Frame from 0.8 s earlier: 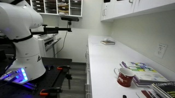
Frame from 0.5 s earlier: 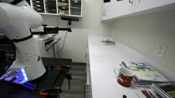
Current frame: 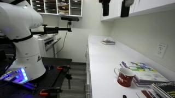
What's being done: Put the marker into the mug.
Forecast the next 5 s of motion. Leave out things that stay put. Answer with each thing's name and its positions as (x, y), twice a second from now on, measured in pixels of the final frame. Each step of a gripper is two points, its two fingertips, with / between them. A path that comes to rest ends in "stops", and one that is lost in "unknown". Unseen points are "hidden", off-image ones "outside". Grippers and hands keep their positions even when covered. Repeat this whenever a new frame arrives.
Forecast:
white marker with black cap: (125, 97) (125, 97) (125, 97) (125, 97) (125, 97) (125, 97) hidden hidden hidden (134, 91) (133, 85)
gripper: (125, 18)/(107, 17) (131, 64)/(111, 57) (140, 76)/(118, 69) (139, 76)/(117, 70) (131, 77)/(113, 72) (129, 86)/(112, 81) outside/(115, 97) outside outside (132, 96)/(128, 94) (134, 81)/(131, 80)

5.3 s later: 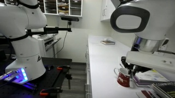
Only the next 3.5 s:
white marker with black cap: (131, 78) (125, 68) (124, 63) (125, 62) (126, 65) (127, 69) (127, 71) (125, 72)
gripper: (133, 75)/(130, 74) (127, 65)/(124, 64) (126, 60)/(123, 60) (127, 60)/(124, 60) (127, 64)/(125, 64) (128, 67)/(125, 66) (138, 68)/(127, 67) (140, 68)/(127, 66)

